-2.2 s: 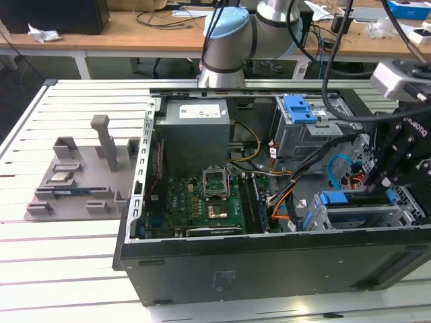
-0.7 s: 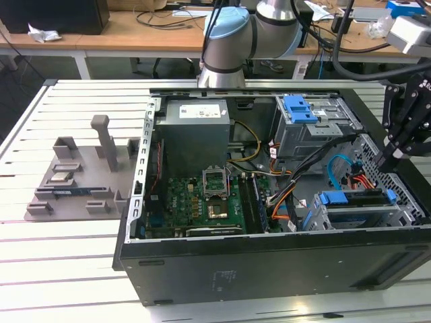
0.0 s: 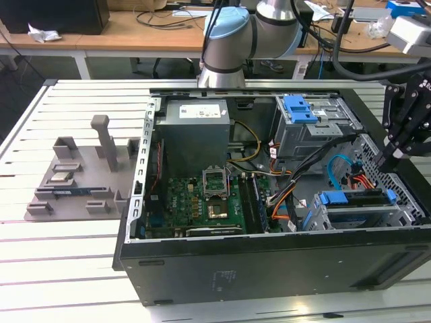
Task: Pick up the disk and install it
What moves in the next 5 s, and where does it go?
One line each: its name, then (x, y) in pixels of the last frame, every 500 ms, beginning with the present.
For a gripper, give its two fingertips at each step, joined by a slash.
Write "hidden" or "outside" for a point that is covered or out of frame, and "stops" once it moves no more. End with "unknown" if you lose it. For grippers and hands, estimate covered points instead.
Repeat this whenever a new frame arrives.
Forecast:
gripper: (384, 165)/(384, 166) (383, 164)/(386, 168) (379, 159)/(387, 169) (374, 155)/(381, 164) (361, 155)/(368, 165) (356, 159)/(363, 169) (353, 162)/(361, 172) (353, 162)/(361, 172) (356, 165)/(358, 168) (359, 171)/(361, 174) (357, 175)/(359, 178)

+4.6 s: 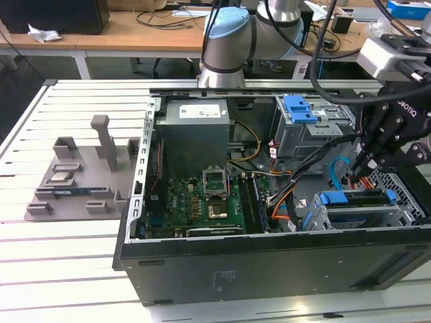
gripper: (358, 170)/(360, 174) (357, 175)/(359, 178) (358, 178)/(361, 181) (360, 181)/(362, 184) (362, 185)/(364, 189) (359, 187)/(362, 191) (360, 188)/(362, 191) (361, 188)/(363, 191) (361, 189)/(363, 192) (361, 190)/(363, 193) (358, 186)/(365, 196)

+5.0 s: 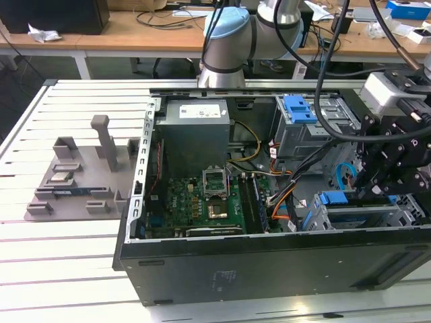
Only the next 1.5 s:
gripper: (358, 186)/(365, 196) (361, 176)/(366, 183) (367, 163)/(367, 164) (371, 156)/(371, 157)

